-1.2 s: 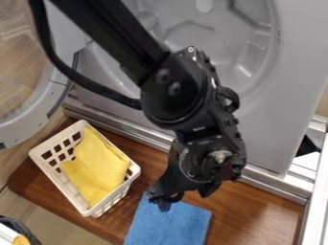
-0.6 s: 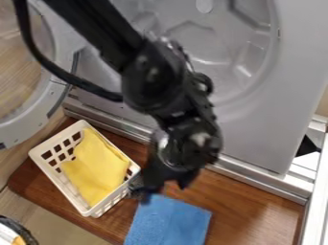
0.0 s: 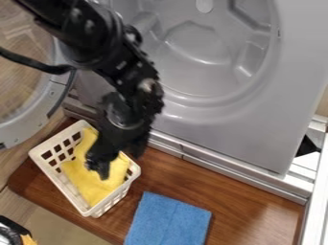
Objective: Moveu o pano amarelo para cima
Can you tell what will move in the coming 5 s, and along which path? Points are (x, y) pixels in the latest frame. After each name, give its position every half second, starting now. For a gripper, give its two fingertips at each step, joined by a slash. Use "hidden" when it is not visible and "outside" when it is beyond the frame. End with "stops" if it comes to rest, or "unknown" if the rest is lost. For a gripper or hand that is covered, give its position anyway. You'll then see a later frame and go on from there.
yellow cloth: (95, 167) (96, 167) (97, 170) (98, 168) (98, 169) (97, 170) (109, 163) (138, 142) (167, 122) (189, 98) (193, 87)
black robot gripper: (104, 179)/(137, 157) (90, 179)/(119, 156) (98, 182)/(125, 161) (105, 183)/(126, 166) (107, 179)/(123, 167) (109, 175)/(120, 167) (122, 160)/(130, 155) (150, 129)/(157, 124) (177, 97)/(183, 92) (203, 72)/(210, 66) (212, 62)/(219, 55)

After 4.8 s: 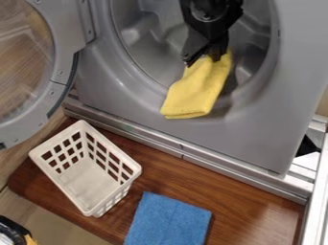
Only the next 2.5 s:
yellow cloth: (198, 88) (189, 85) (188, 86) (181, 96) (181, 98) (182, 99)
black robot gripper: (216, 61)/(222, 55) (207, 64)/(216, 56) (202, 72)/(218, 56) (199, 84)/(224, 61) (192, 82)/(219, 56) (180, 79)/(209, 50)

